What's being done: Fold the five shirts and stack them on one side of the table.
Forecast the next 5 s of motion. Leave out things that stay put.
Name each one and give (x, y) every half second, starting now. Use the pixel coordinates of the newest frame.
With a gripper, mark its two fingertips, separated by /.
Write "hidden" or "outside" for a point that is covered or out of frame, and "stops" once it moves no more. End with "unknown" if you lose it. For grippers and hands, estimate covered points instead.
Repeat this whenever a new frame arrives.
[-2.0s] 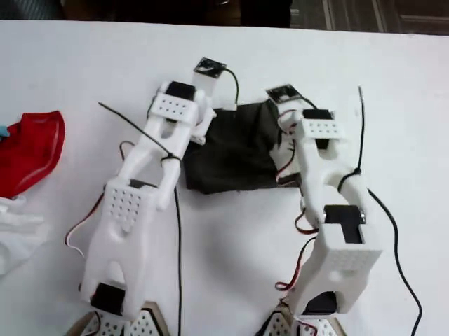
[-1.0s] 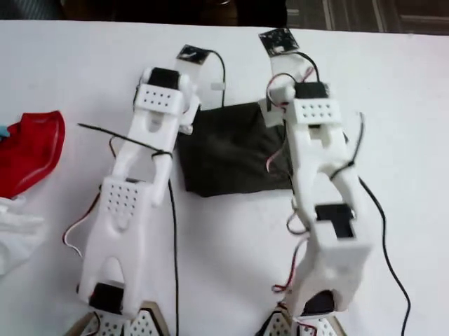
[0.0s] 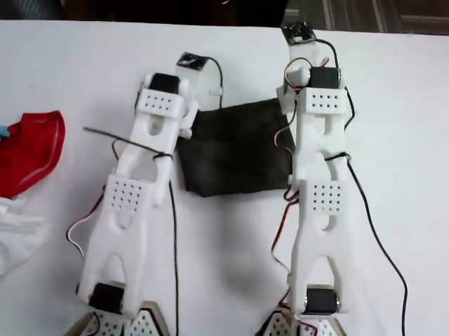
left gripper: (184, 136)/(177, 134) (173, 130)/(163, 128) (187, 183)/(180, 178) (192, 190)/(185, 186) (197, 190)/(189, 185) (196, 189)/(187, 184) (189, 177)/(180, 173) (163, 155)/(154, 151) (146, 150)/(136, 149) (140, 156)/(131, 155) (138, 157)/(129, 156)
right gripper: (290, 115)/(302, 114) (290, 111)/(302, 110) (272, 116)/(284, 115) (270, 127)/(282, 125) (271, 129)/(283, 127) (278, 127)/(289, 125) (285, 119)/(297, 118) (292, 117)/(307, 116) (276, 136)/(298, 130) (262, 143)/(286, 134) (264, 143)/(282, 136)

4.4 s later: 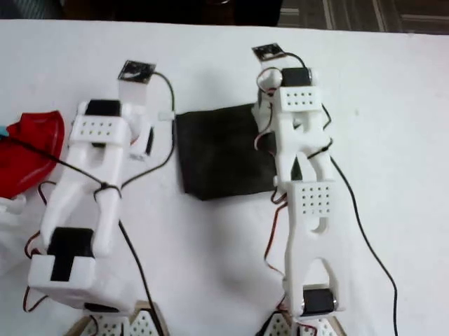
dark green shirt: (238, 148) (238, 148) (238, 149) (238, 149) (296, 139) (334, 133) (360, 130) (366, 130) stops
left gripper: (141, 156)/(132, 155) (138, 157)/(129, 156) (135, 157)/(126, 157) (133, 158)/(123, 158) (120, 158)/(110, 158) (110, 158)/(101, 158) (102, 159)/(93, 159) (100, 159)/(91, 160) (100, 159)/(91, 160) (92, 153)/(81, 155) (32, 170)/(17, 177)
right gripper: (262, 143)/(286, 134) (263, 143)/(283, 136) (265, 143)/(280, 138) (267, 143)/(276, 140) (326, 134)/(335, 135) (363, 131)/(371, 135) (385, 133)/(393, 137) (388, 133)/(400, 139) (396, 126)/(411, 133) (395, 109)/(411, 115) (366, 100)/(384, 105)

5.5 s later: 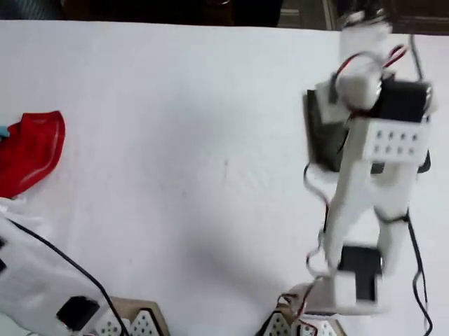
red shirt: (24, 154) (24, 154) (24, 154) (44, 149) (137, 169) (170, 169) (163, 166) (139, 169) (104, 173) (76, 176) (76, 176)
left gripper: outside outside outside (59, 132)/(51, 135) (134, 152)/(126, 149) (156, 147)/(148, 142) (141, 144)/(128, 140) outside outside outside (129, 141)/(99, 143)
right gripper: (328, 122)/(347, 124) (309, 160)/(329, 159) (307, 167)/(326, 165) (302, 205)/(321, 204) (323, 217)/(340, 219) (310, 222)/(327, 223) (294, 221)/(311, 219) (292, 220)/(309, 217) stops

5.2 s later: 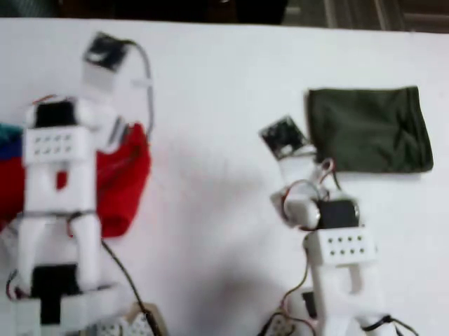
red shirt: (76, 176) (76, 176) (76, 176) (76, 176) (73, 176) (60, 182) (60, 182) (61, 183) (62, 183) (104, 154) (154, 120)
left gripper: (129, 141)/(99, 143) (158, 142)/(129, 136) (146, 150)/(123, 141) (133, 137)/(119, 134) (48, 148)/(39, 147) outside outside outside outside outside (90, 134)/(81, 131)
right gripper: (289, 220)/(307, 216) (289, 220)/(307, 216) (289, 220)/(307, 216) (288, 218)/(306, 214) (250, 189)/(267, 182) (148, 198)/(161, 185) (99, 171)/(116, 157) (104, 177)/(117, 167) (109, 184)/(117, 177) (179, 130)/(187, 126) (251, 83)/(260, 81)

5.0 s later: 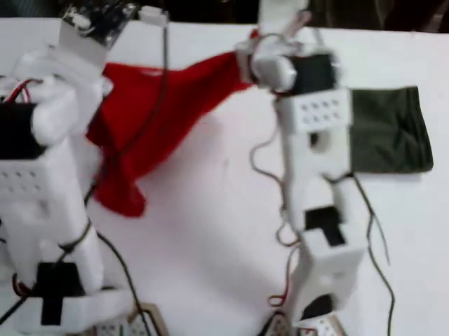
red shirt: (154, 120) (191, 141) (196, 154) (201, 160) (208, 166) (208, 166) (208, 166) (208, 165) (204, 162) stops
left gripper: (90, 134)/(81, 131) (115, 142)/(107, 138) (122, 195)/(115, 190) (126, 214)/(119, 209) (147, 214)/(134, 209) (150, 212)/(132, 208) (146, 223)/(130, 219) (134, 207)/(125, 203) (115, 197)/(108, 193) (105, 196)/(98, 192) (105, 196)/(98, 191)
right gripper: (251, 83)/(260, 81) (270, 105)/(279, 103) (263, 163)/(273, 161) (267, 204)/(276, 202) (284, 208)/(294, 205) (288, 213)/(298, 211) (288, 213)/(298, 211) (290, 212)/(299, 211) (291, 201)/(303, 200) (285, 194)/(300, 193) (275, 194)/(292, 192)

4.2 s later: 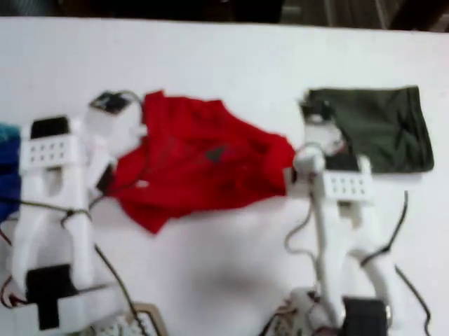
right gripper: (292, 194)/(304, 193) (281, 194)/(297, 192) (270, 194)/(289, 191) (262, 194)/(283, 190) (265, 189)/(286, 185) (267, 188)/(286, 185) (271, 189)/(288, 186) (282, 200)/(299, 198) (283, 200)/(299, 197) (280, 198)/(296, 194) (284, 196)/(296, 193)

